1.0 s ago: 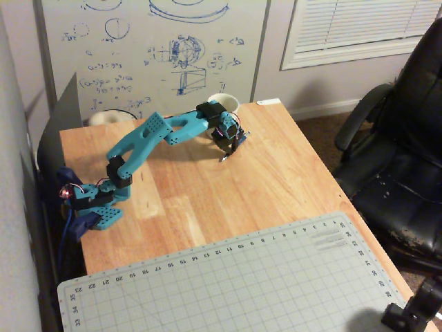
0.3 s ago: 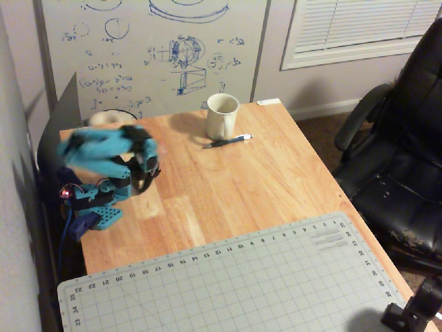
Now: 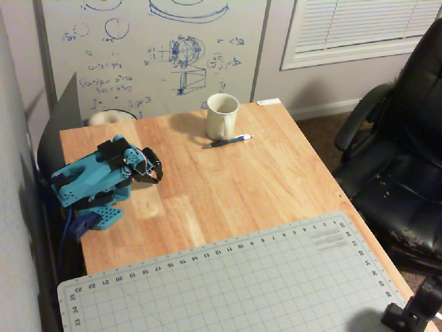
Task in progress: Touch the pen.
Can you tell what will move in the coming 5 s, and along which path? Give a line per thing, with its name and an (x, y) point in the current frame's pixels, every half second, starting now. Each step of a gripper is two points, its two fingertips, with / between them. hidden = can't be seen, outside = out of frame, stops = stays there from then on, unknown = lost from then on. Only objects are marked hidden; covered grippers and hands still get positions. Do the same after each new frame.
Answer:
gripper: (156, 183)/(159, 181) (156, 183)/(159, 181) (157, 182)/(160, 180) (176, 165)/(179, 162) (199, 144)/(202, 142) (225, 137)/(228, 134) (242, 138)/(245, 135) (245, 139)/(249, 136) (242, 136)/(245, 133) (238, 137)/(242, 134) (237, 140)/(241, 137)

